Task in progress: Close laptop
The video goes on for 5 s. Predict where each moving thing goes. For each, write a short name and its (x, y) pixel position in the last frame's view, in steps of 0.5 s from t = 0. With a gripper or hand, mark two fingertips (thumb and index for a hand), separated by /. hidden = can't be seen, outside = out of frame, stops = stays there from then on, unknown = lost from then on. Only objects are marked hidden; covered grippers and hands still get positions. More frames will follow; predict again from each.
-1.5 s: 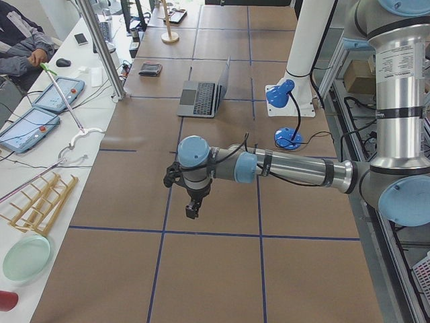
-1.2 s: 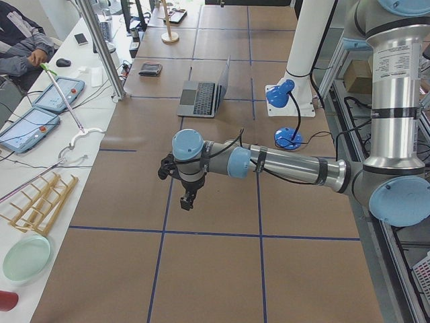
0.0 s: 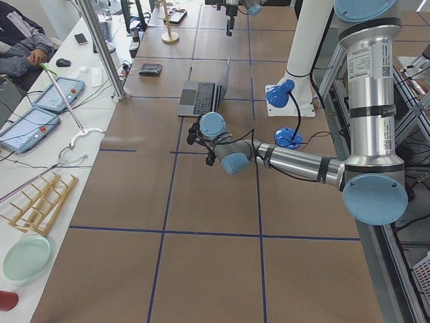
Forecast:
person's hand: (34, 52)/(28, 59) (34, 52)/(28, 59) (34, 52)/(28, 59) (34, 52)/(28, 59) (34, 52)/(28, 59) (34, 52)/(28, 59) (34, 52)/(29, 59) (34, 52)/(29, 59) (27, 53)/(22, 59) stops
robot's left gripper: (225, 150)/(230, 132) (234, 131)/(238, 114) (242, 116)/(245, 101) (243, 103)/(244, 98) (240, 96)/(240, 95) (229, 93)/(229, 93) (225, 92)/(225, 92) (224, 92)/(224, 92) (218, 90)/(218, 90) (208, 93)/(208, 93) (202, 100)/(202, 100)
robot's right gripper: (239, 43)/(237, 43) (248, 52)/(246, 52) (247, 59)/(246, 60) (244, 66)/(243, 66) (243, 67)/(243, 67) (241, 67)/(241, 67) (235, 66)/(235, 66) (223, 65)/(223, 65) (216, 65)/(216, 65) (211, 67)/(211, 67) (205, 72)/(205, 72)

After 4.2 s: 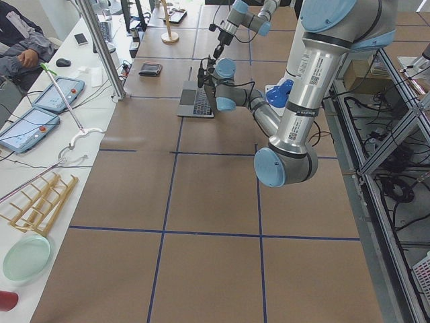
robot's left gripper: (215, 90)/(215, 90) (206, 96)/(206, 96) (200, 103)/(200, 103) (197, 112)/(197, 111) (197, 118)/(197, 106) (199, 123)/(201, 109) (196, 148)/(203, 134) (186, 196)/(195, 177) (195, 237)/(202, 212) (206, 246)/(212, 221) (207, 248)/(213, 222)
robot's right gripper: (214, 65)/(214, 65) (209, 69)/(209, 69) (204, 75)/(204, 75) (202, 82)/(202, 81) (202, 77)/(206, 73) (207, 61)/(208, 53) (208, 40)/(207, 33) (213, 20)/(210, 14) (223, 9)/(220, 4) (225, 7)/(223, 1) (227, 5)/outside

